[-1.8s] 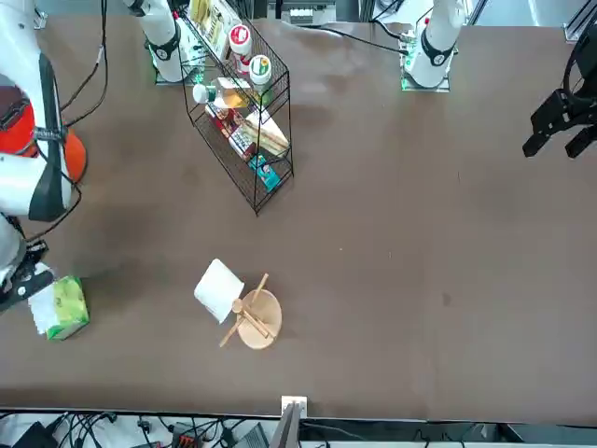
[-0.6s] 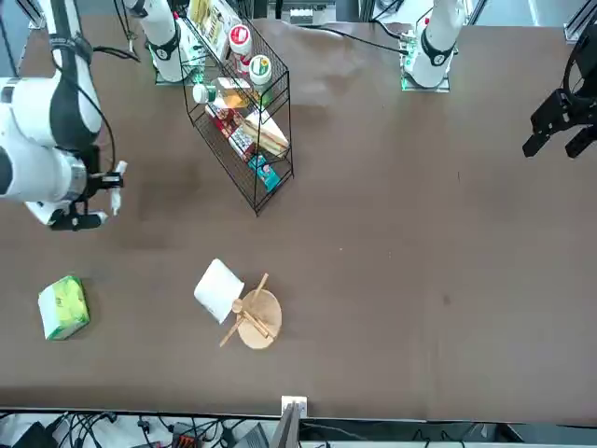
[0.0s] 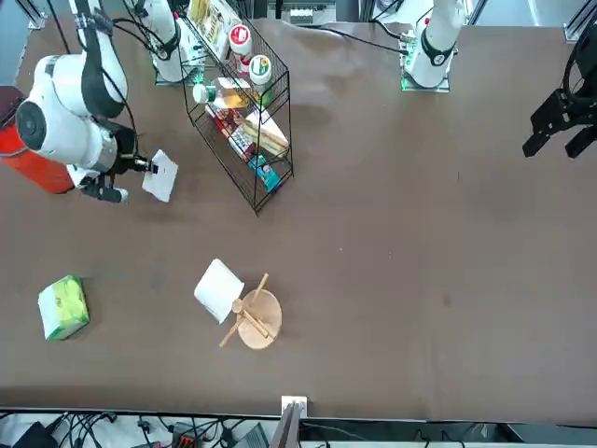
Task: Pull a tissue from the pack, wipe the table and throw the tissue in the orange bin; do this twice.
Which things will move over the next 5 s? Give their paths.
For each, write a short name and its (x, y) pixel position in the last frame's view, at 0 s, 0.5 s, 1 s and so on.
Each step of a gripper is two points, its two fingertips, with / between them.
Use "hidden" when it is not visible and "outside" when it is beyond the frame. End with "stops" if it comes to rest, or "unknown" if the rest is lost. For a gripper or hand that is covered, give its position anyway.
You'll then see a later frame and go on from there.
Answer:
white tissue: (160, 175) (173, 175) (177, 175) (180, 175) (181, 175) (182, 175) (182, 175) (183, 175) (189, 179) (187, 180) (184, 181)
left gripper: (158, 167)/(157, 171) (173, 168)/(172, 172) (179, 170)/(178, 173) (184, 171)/(183, 175) (187, 172)/(185, 176) (190, 173)/(188, 177) (192, 175)/(190, 178) (193, 176)/(191, 180) (201, 184)/(198, 188) (196, 185)/(193, 188) (191, 185)/(189, 189)

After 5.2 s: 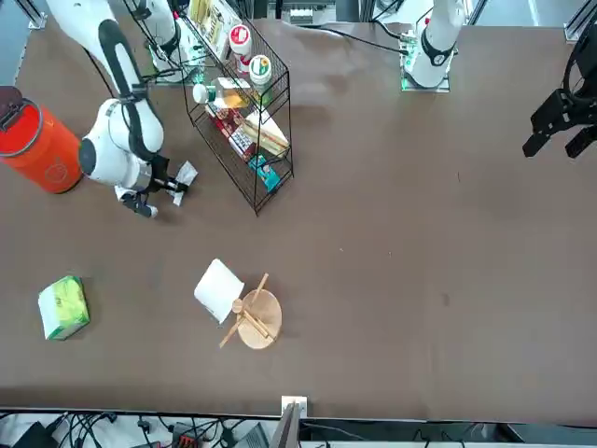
white tissue: (183, 182) (161, 175) (140, 169) (86, 155) (37, 137) (14, 126) hidden hidden hidden hidden hidden
left gripper: (188, 186)/(187, 189) (160, 174)/(159, 178) (132, 162)/(131, 166) (79, 148)/(78, 152) (28, 132)/(28, 136) (3, 118)/(2, 123) (10, 119)/(9, 124) (18, 125)/(17, 130) (22, 126)/(19, 134) (25, 128)/(21, 137) (17, 127)/(9, 146)

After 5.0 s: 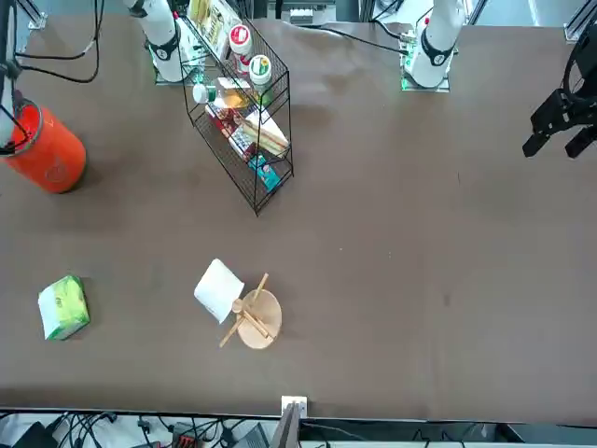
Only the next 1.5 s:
left gripper: (17, 127)/(9, 146) (17, 123)/(3, 149) (40, 147)/(13, 164) (63, 170)/(23, 178)

